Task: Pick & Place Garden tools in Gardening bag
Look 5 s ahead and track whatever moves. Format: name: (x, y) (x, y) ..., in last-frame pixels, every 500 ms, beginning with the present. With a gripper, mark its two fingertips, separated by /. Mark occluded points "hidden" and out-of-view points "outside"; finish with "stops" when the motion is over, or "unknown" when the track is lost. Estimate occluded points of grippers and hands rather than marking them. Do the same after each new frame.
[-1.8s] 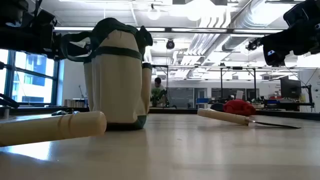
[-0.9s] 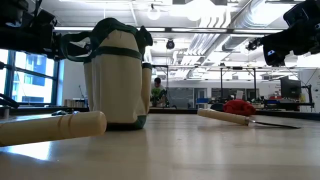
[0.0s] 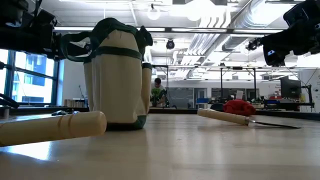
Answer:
robot's left gripper: (88, 47)/(88, 47) (88, 47)/(88, 47) (88, 47)/(88, 47) (88, 46)/(88, 46) (88, 46)/(88, 46) (88, 47)/(88, 47) (88, 47)/(88, 47) (88, 44)/(88, 44) (88, 46)/(88, 44) (88, 47)/(88, 40) (88, 47)/(88, 39)
robot's right gripper: (261, 41)/(261, 41) (261, 41)/(261, 41) (261, 41)/(261, 41) (261, 40)/(261, 40) (258, 31)/(257, 31) (249, 47)/(249, 47) (246, 60)/(246, 60) (239, 55)/(240, 58) (240, 26)/(246, 28) (237, 8)/(246, 11) (226, 7)/(235, 10)

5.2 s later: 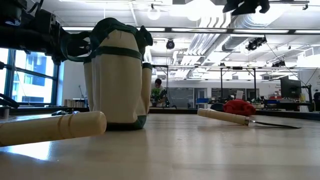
red gardening gloves: (239, 108) (239, 108) (239, 108) (239, 108) (238, 109) (238, 109) (223, 102) (187, 40) (171, 1) (131, 3) (126, 1)
robot's right gripper: (222, 13)/(231, 15) (225, 59)/(234, 61) (227, 86)/(236, 86) (230, 101)/(240, 101) (230, 112)/(238, 111) (237, 113)/(237, 113) (219, 97)/(219, 97) (186, 36)/(186, 36) outside outside outside

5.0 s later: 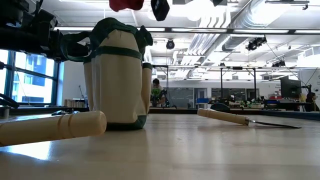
red gardening gloves: (126, 1) (118, 8) (118, 10) (119, 10) (122, 11) (125, 11) (127, 10) (129, 10) (126, 11) (117, 11) (103, 13)
robot's left gripper: (88, 49)/(88, 45) (88, 53)/(88, 48) (83, 1)/outside outside (118, 4)/(106, 3) (122, 8)/(107, 11) outside (123, 14)/(112, 14) (120, 22)/(120, 22) (111, 30)/(111, 30) (95, 24)/(94, 24)
robot's right gripper: outside outside outside outside outside outside outside outside (124, 1)/(124, 1) outside outside

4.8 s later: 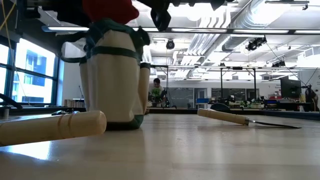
beige and green gardening bag: (113, 74) (108, 75) (112, 77) (119, 79) (117, 74) (118, 71) (118, 71) (116, 74) stops
red gardening gloves: (109, 8) (93, 20) (92, 35) (97, 45) hidden hidden hidden hidden hidden hidden hidden
robot's left gripper: (99, 19)/(99, 19) (93, 43)/(93, 43) (109, 43)/(108, 43) (122, 53)/(122, 53) (120, 58)/(119, 58) (118, 51)/(114, 53) (118, 51)/(114, 53) (119, 52)/(107, 59) (126, 47)/(113, 56) (126, 25)/(119, 37) (117, 40)/(109, 50)
robot's right gripper: outside outside outside outside outside outside/(133, 4) outside/(133, 4) outside/(133, 4) outside outside (247, 4)/(251, 18)

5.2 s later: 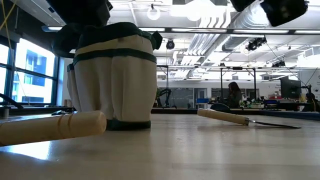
beige and green gardening bag: (114, 75) (114, 75) (116, 75) (119, 75) stops
robot's left gripper: (112, 43)/(103, 53) (101, 56)/(89, 63) (108, 54)/(96, 61) (111, 44)/(103, 54) (128, 36)/(121, 43) (135, 36)/(130, 41) (136, 37)/(131, 41) (136, 37)/(130, 40) (134, 31)/(131, 37) (127, 15)/(127, 17) outside
robot's right gripper: outside/(277, 6) outside outside outside outside outside outside outside outside outside outside

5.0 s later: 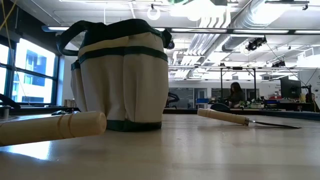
beige and green gardening bag: (121, 75) (121, 75) (121, 75) (121, 75) (126, 74) (147, 73) (156, 68) (161, 65) (163, 65) (162, 66) (157, 69)
green spray bottle: (178, 1) (148, 1) (120, 4) hidden (135, 14) (178, 38) (183, 31) (182, 25) (180, 22) (177, 23) (169, 29)
robot's left gripper: outside outside outside (80, 13)/outside (49, 37)/(48, 31) (45, 44)/(44, 39) (48, 44)/(47, 40) (50, 44)/(49, 40) (53, 44)/(52, 39) (55, 44)/(54, 40) (57, 44)/(56, 40)
robot's right gripper: outside outside outside outside (162, 0)/(163, 2) (197, 29)/(198, 30) outside outside outside outside (185, 5)/(186, 7)

